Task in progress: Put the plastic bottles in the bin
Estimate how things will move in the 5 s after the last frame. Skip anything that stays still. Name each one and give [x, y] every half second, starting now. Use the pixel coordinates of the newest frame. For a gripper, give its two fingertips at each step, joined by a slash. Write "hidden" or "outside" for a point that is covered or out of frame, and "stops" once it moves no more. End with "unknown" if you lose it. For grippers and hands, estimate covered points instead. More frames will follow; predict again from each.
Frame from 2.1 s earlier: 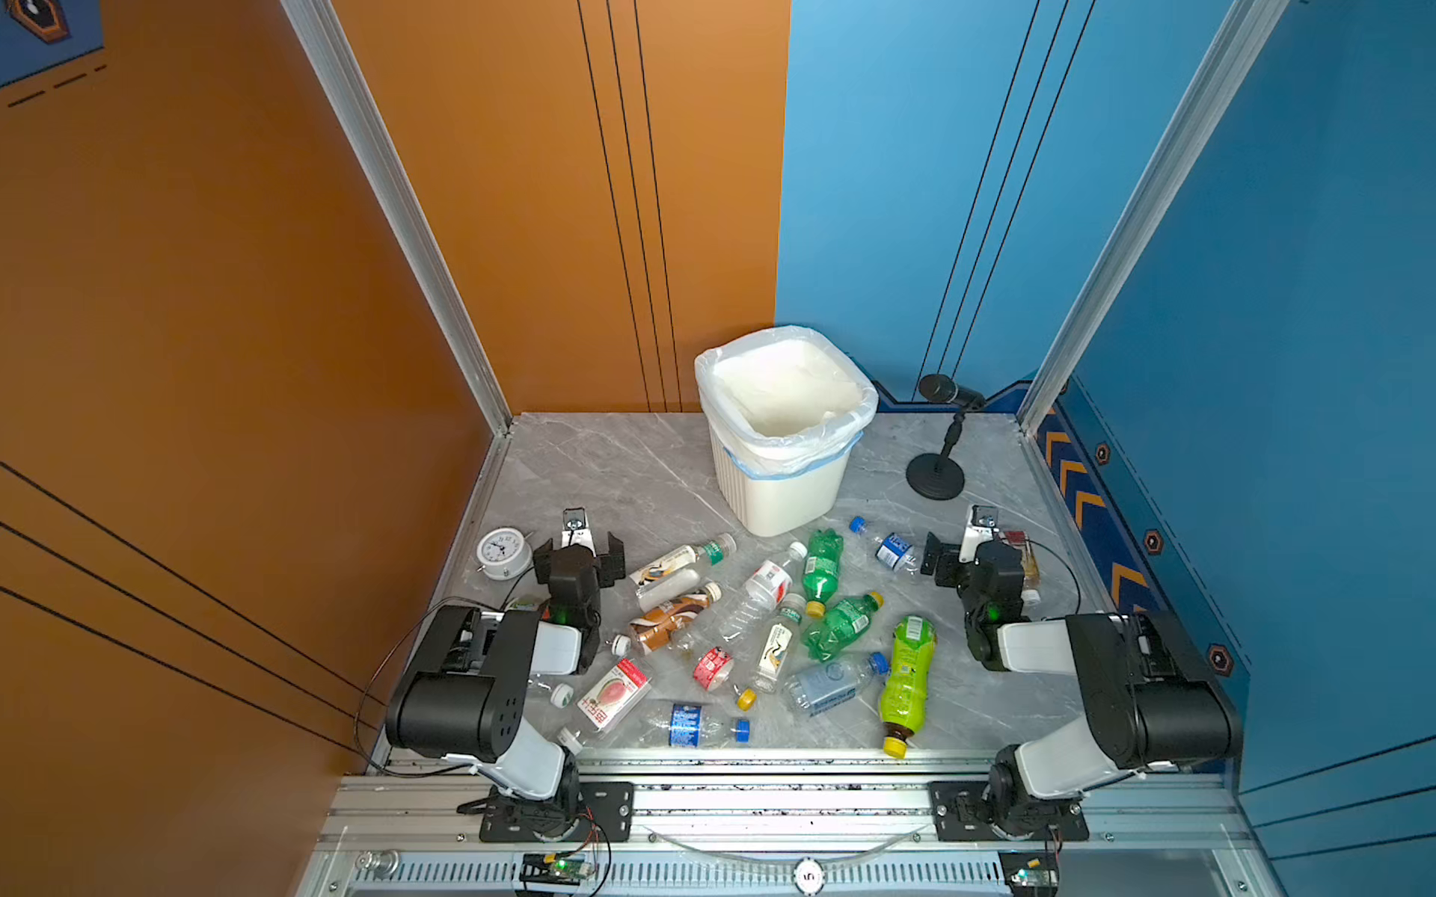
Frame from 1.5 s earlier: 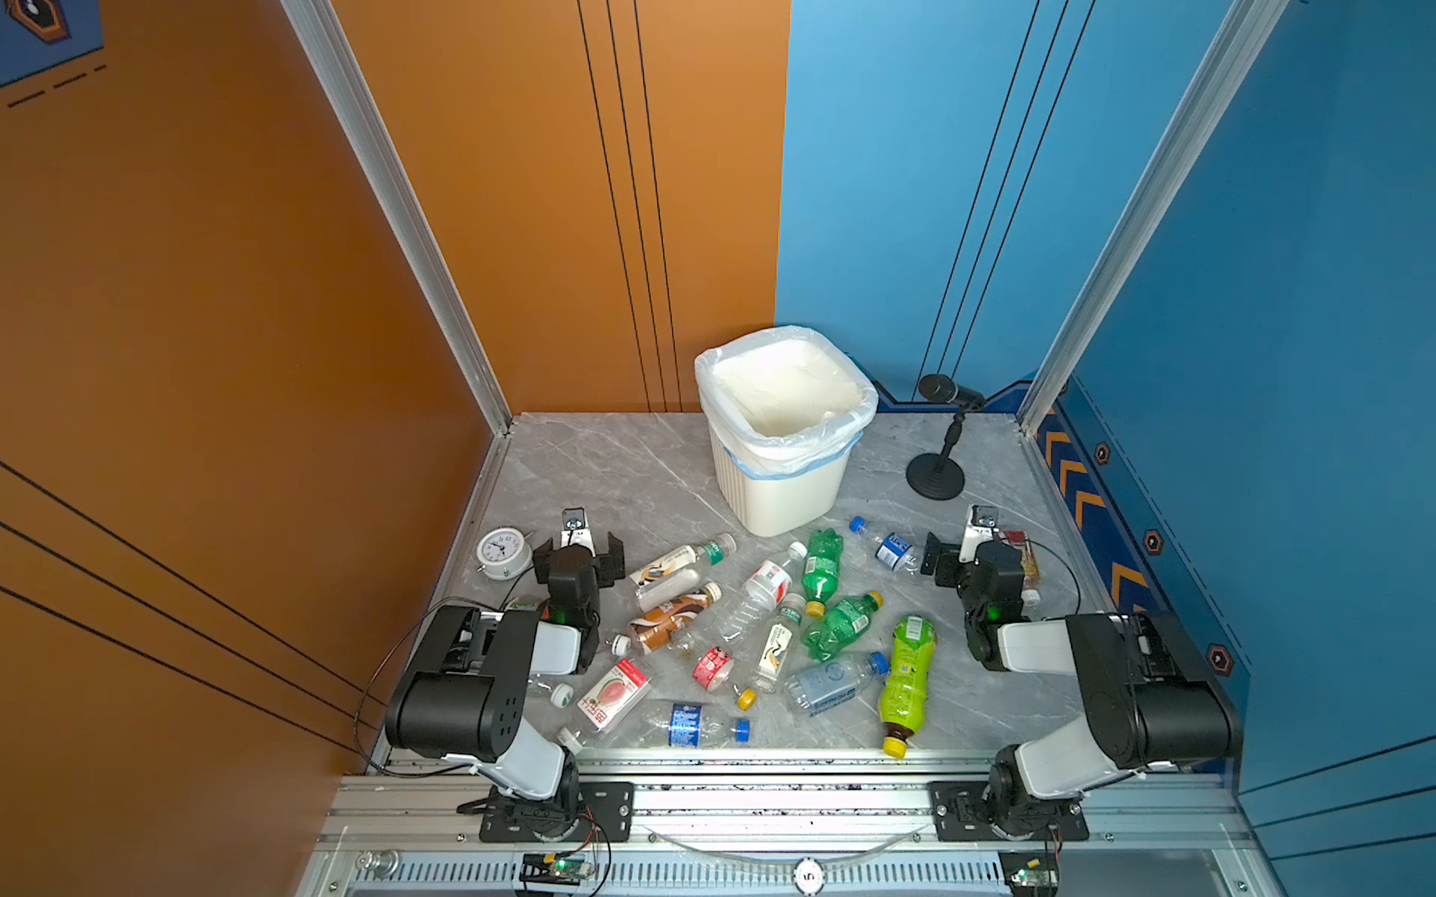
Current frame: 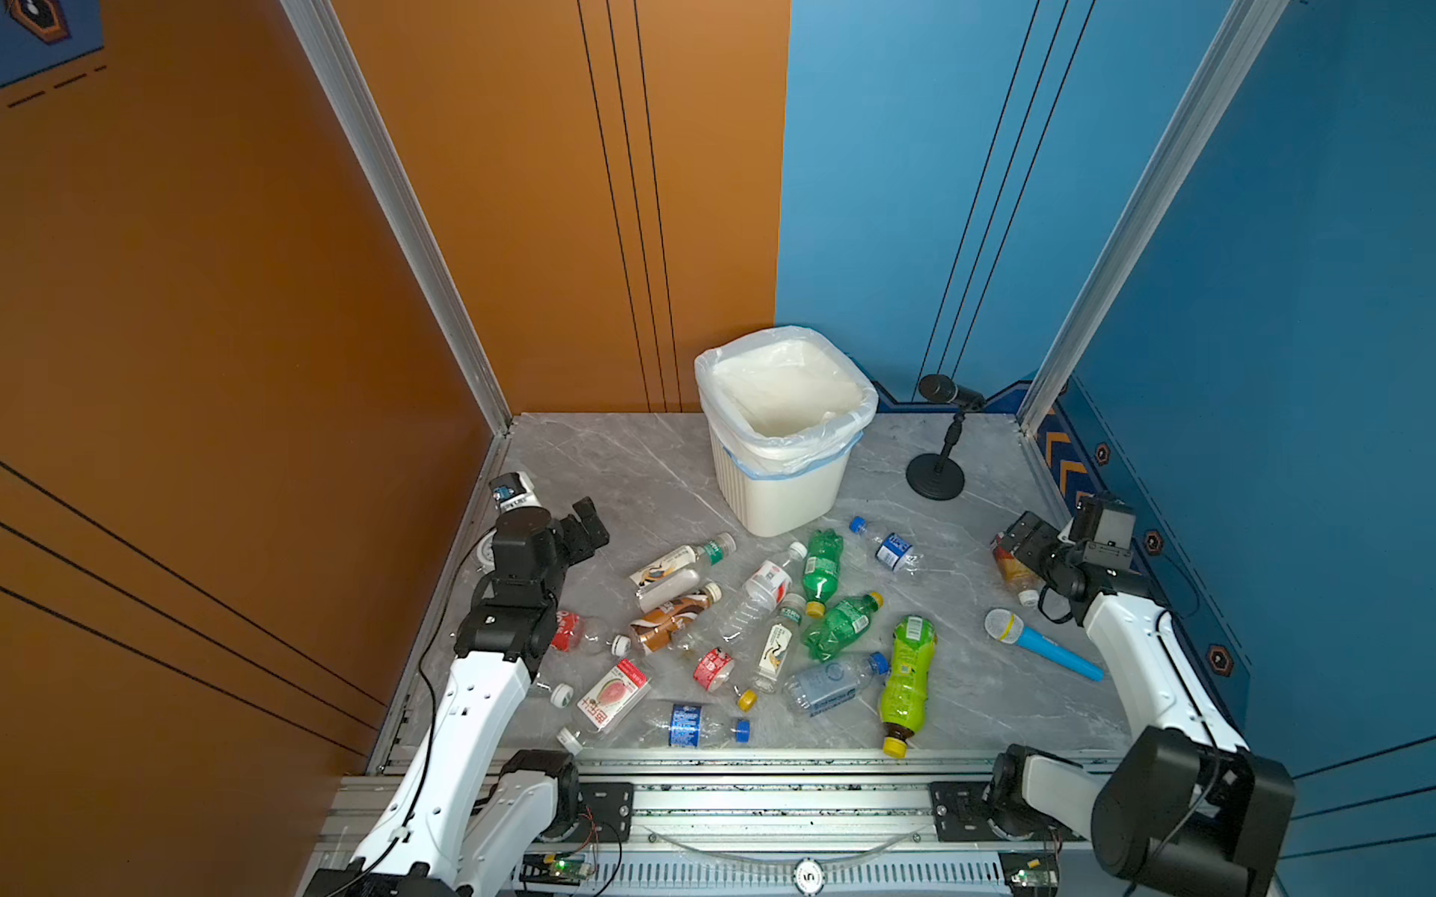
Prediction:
amber tea bottle with red label: [1016, 563] [1015, 562] [1012, 558] [1002, 544] [989, 502] [919, 396] [810, 341] [790, 361] hidden hidden hidden
robot's left gripper: [534, 526]/[589, 501] [539, 531]/[593, 506] [540, 535]/[592, 510] [548, 536]/[598, 510] [555, 542]/[603, 515] [572, 546]/[619, 521] [583, 557]/[630, 538] [597, 550]/[647, 538] [643, 547]/[696, 558] [648, 554]/[697, 572] [654, 560]/[692, 574]
robot's right gripper: [1011, 528]/[1062, 565] [999, 545]/[1051, 579] [989, 547]/[1037, 573] [986, 542]/[1015, 560] [987, 500]/[1014, 515] [898, 390]/[931, 394] [787, 337]/[815, 338] [772, 345]/[827, 346] [884, 430]/[940, 437] [899, 444]/[953, 458] [908, 440]/[960, 457]

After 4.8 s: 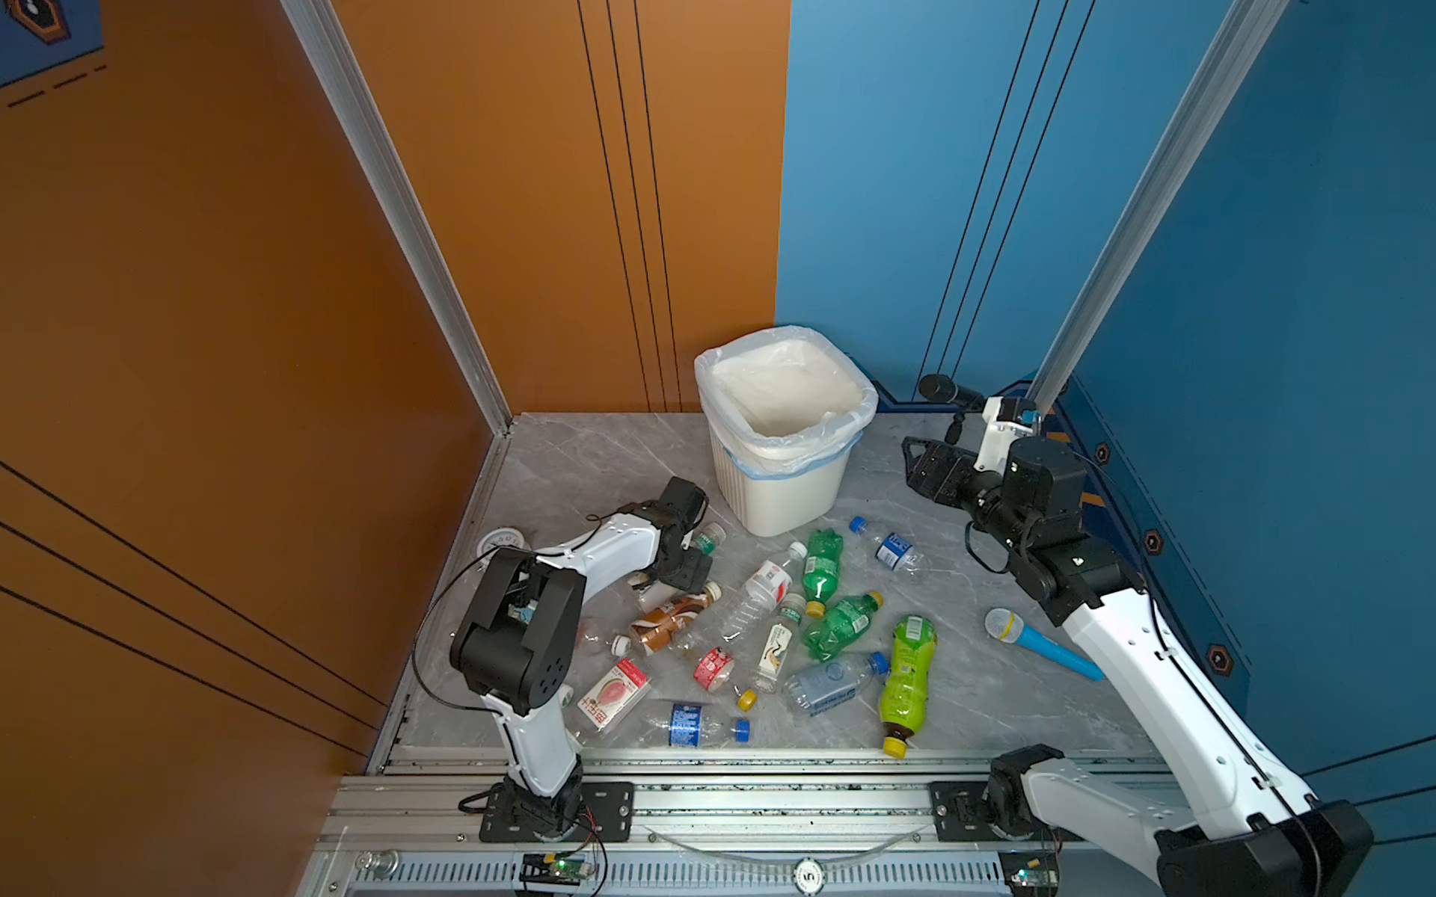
clear bottle with white label and green neck band: [680, 558] [663, 537] [670, 500] [713, 439] [755, 378] [784, 383] hidden hidden hidden hidden hidden
robot's left gripper: [650, 563]/[696, 580] [654, 554]/[681, 563] [626, 490]/[656, 488] [650, 425]/[679, 424] [765, 334]/[793, 340] [762, 355]/[813, 366] [713, 385]/[772, 400] [640, 508]/[697, 508] [642, 506]/[698, 504] [636, 511]/[692, 507] [633, 513]/[687, 507]
robot's right gripper: [906, 441]/[959, 457] [912, 439]/[964, 456] [914, 438]/[964, 457] [912, 440]/[961, 459] [920, 451]/[969, 471] [928, 451]/[976, 472] [918, 464]/[965, 488] [880, 519]/[930, 544] [868, 624]/[925, 649] [873, 661]/[930, 685] [872, 657]/[911, 675]

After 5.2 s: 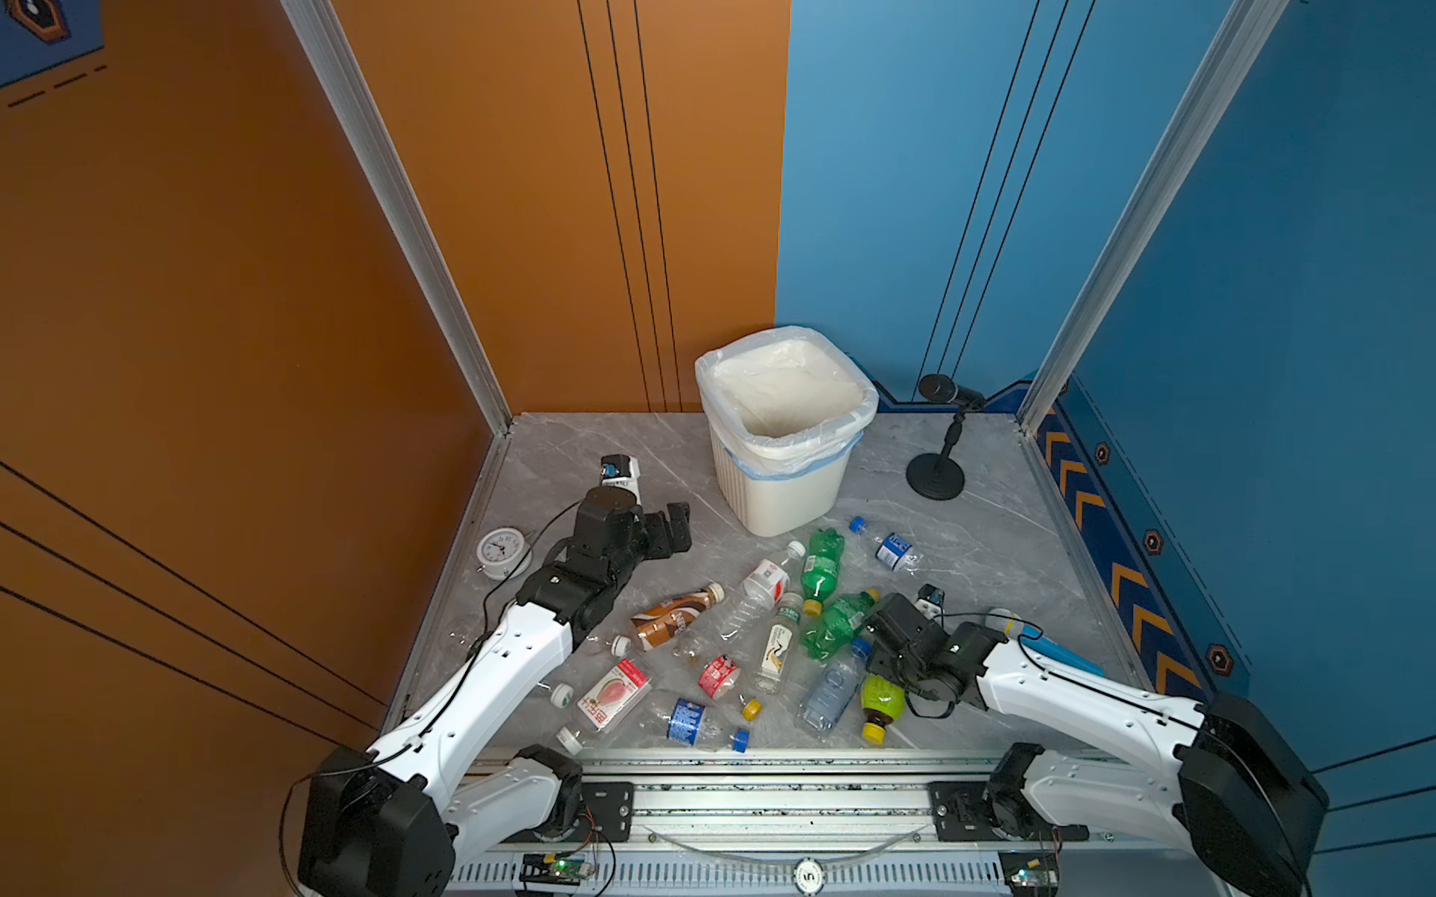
large lime-green bottle with yellow cap: [893, 673] [913, 586] [892, 430] [820, 334] [782, 367] [770, 421] stops
robot's left gripper: [632, 513]/[687, 507] [631, 519]/[685, 512] [625, 539]/[679, 530] [615, 548]/[668, 537] [609, 554]/[662, 541] [624, 556]/[675, 545] [672, 567]/[723, 567] [725, 597]/[774, 618] [731, 598]/[777, 620] [738, 600]/[774, 617] [741, 595]/[770, 610]
robot's right gripper: [874, 653]/[906, 668] [906, 577]/[935, 593] [883, 398]/[916, 406] [795, 312]/[826, 318] [768, 323]/[822, 334] [844, 413]/[902, 426] [890, 493]/[945, 516] [892, 492]/[947, 516] [903, 490]/[956, 516] stops

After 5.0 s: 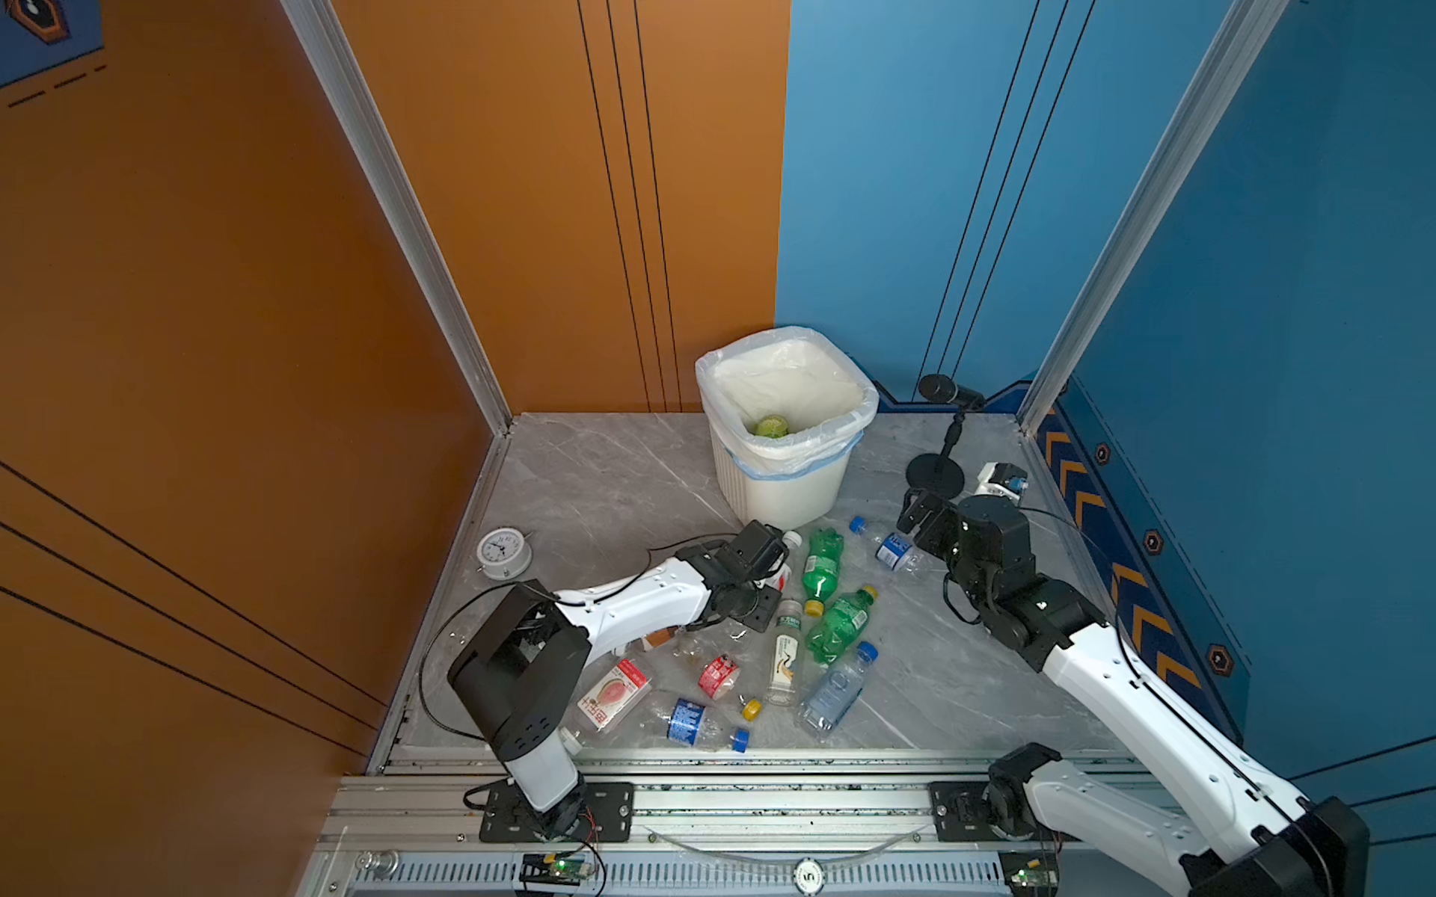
clear bottle with red and white label: [767, 583] [781, 549] [803, 509] [799, 426] [772, 312] [785, 357] [793, 414] [794, 426] stops
robot's left gripper: [741, 595]/[770, 610] [749, 565]/[776, 582] [770, 544]/[795, 564] [773, 443]/[801, 461] [753, 349]/[781, 360] [755, 361]/[790, 373] [726, 369]/[780, 384] [663, 500]/[716, 502] [651, 504]/[704, 503] [637, 513]/[691, 510] [633, 515]/[686, 511]
robot's right gripper: [910, 492]/[962, 521] [907, 493]/[959, 522] [909, 493]/[960, 522] [912, 493]/[963, 523] [921, 491]/[971, 523] [921, 493]/[970, 524] [921, 494]/[969, 525] [903, 510]/[952, 540] [887, 534]/[943, 546] [874, 547]/[928, 546] [870, 552]/[922, 548]

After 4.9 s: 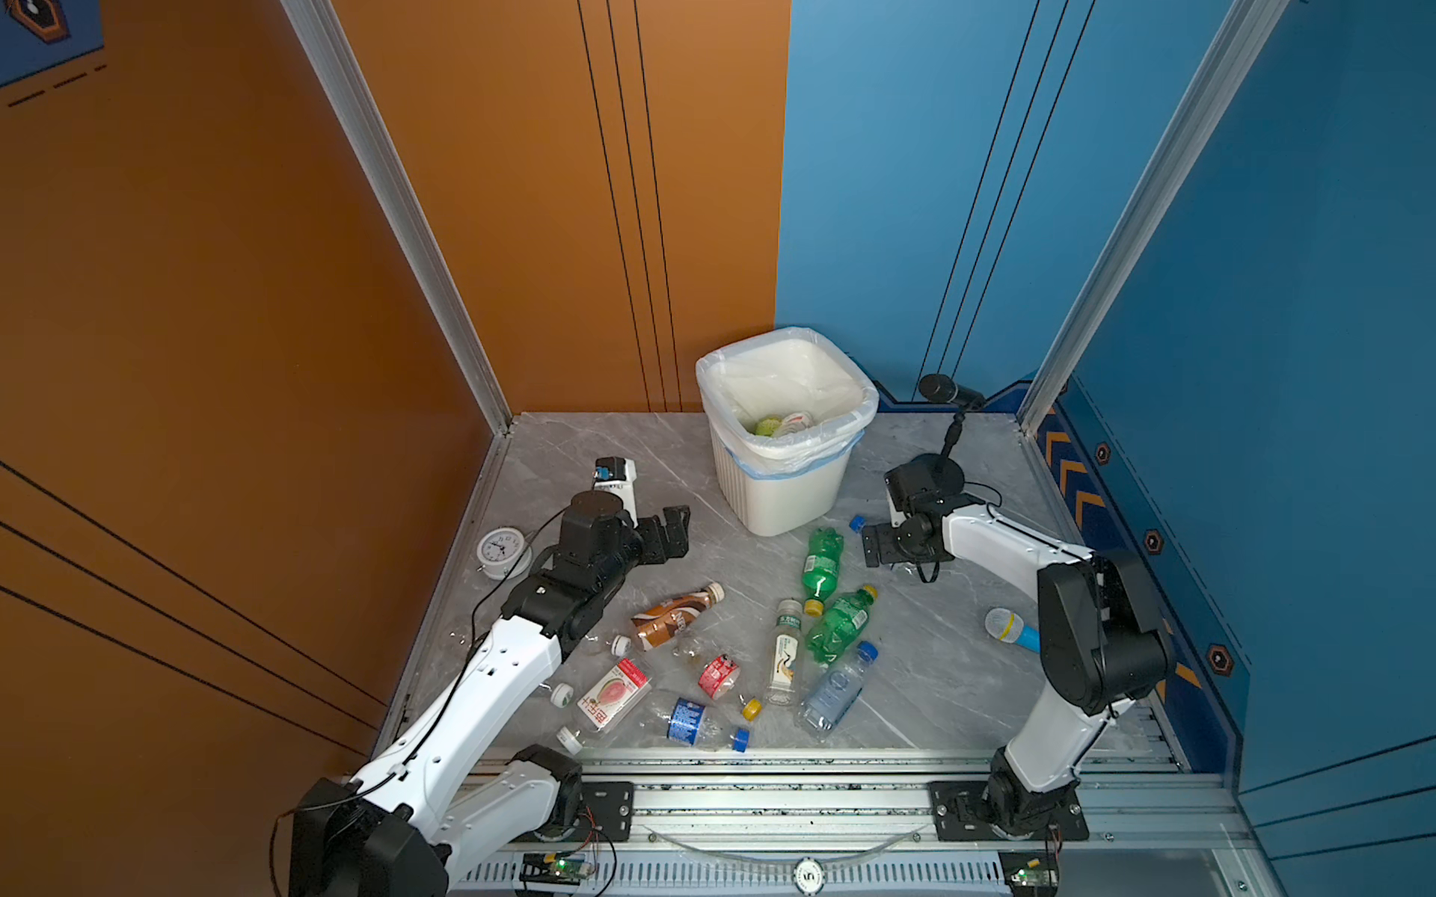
small clear bottle with blue label and cap: [889, 547] [889, 545] [889, 538] [902, 507] [873, 370] [823, 343] [810, 406] [765, 401] stops
robot's left gripper: [633, 515]/[687, 511] [630, 520]/[684, 515] [630, 527]/[683, 520] [631, 531]/[684, 522] [627, 534]/[679, 525] [621, 540]/[673, 530] [619, 540]/[670, 528] [631, 544]/[680, 529] [684, 553]/[733, 546] [751, 555]/[804, 556] [791, 562]/[845, 567]
robot's right gripper: [871, 553]/[924, 549] [874, 551]/[912, 547] [875, 544]/[906, 544] [885, 517]/[920, 520] [851, 386]/[888, 388] [808, 352]/[844, 352] [801, 347]/[860, 347] [896, 475]/[956, 486] [904, 504]/[961, 522] [918, 510]/[975, 531] [931, 515]/[987, 538]

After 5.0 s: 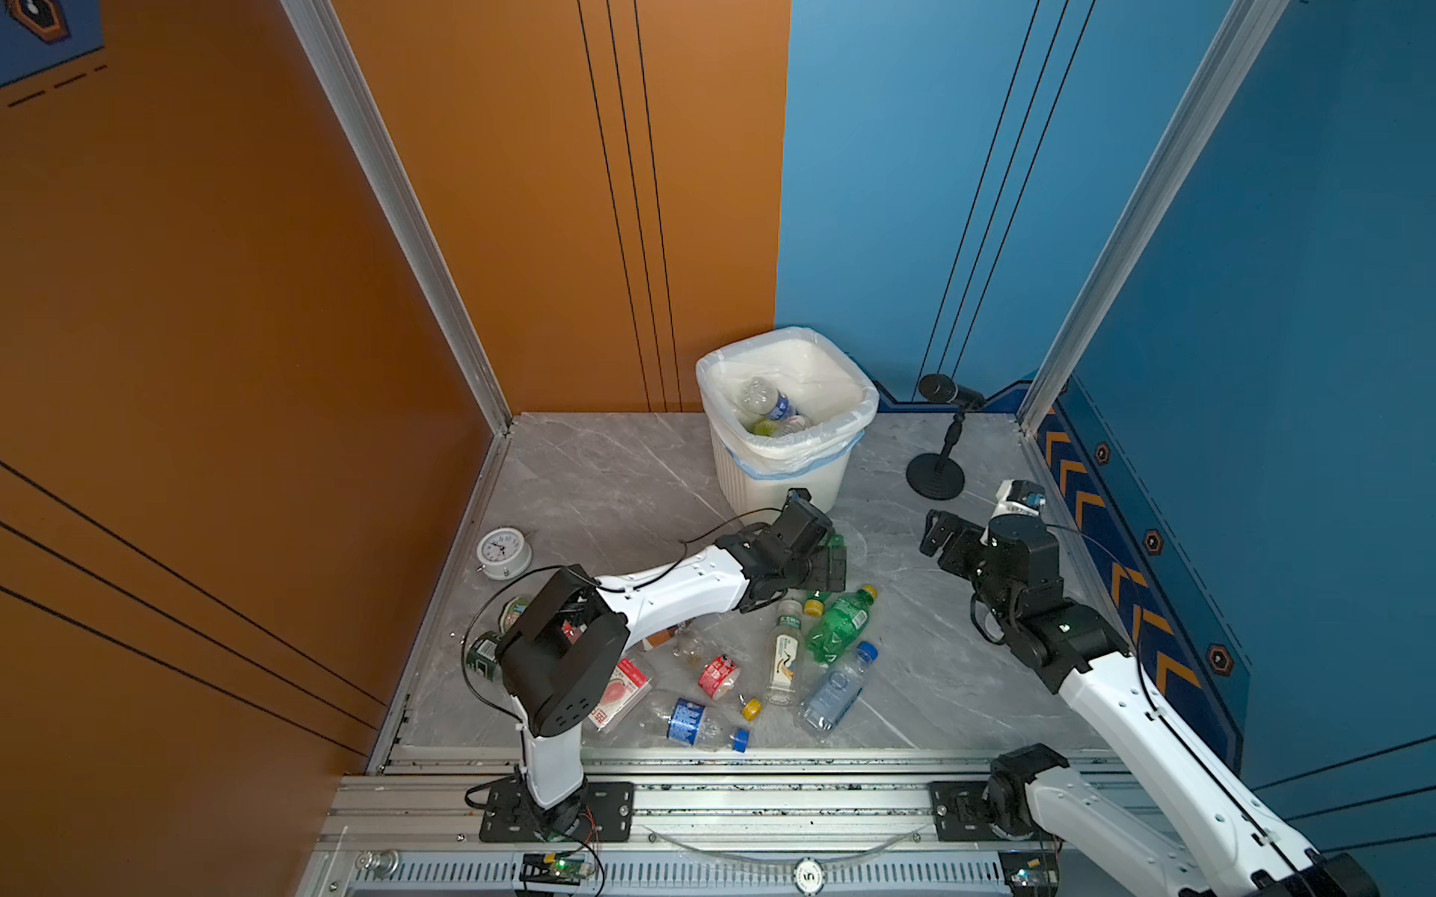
green soda bottle with yellow cap: [823, 570] [829, 570] [841, 567] [864, 552] [904, 473] [844, 388] [767, 330] [761, 413] hidden hidden hidden
robot's left gripper: [791, 562]/[845, 567] [805, 572]/[852, 575] [824, 568]/[855, 569] [849, 554]/[878, 557] [886, 476]/[916, 487] [826, 389]/[858, 403] [753, 332]/[784, 339] [721, 348]/[776, 354] [663, 441]/[718, 439] [640, 517]/[692, 508] [631, 517]/[682, 506]
robot's right gripper: [931, 515]/[987, 538] [937, 519]/[993, 544] [941, 522]/[996, 547] [951, 521]/[1005, 548] [959, 522]/[1011, 553] [958, 523]/[1010, 553] [956, 522]/[1007, 554] [949, 525]/[999, 557] [901, 553]/[949, 586] [865, 593]/[911, 628] [847, 598]/[892, 635]

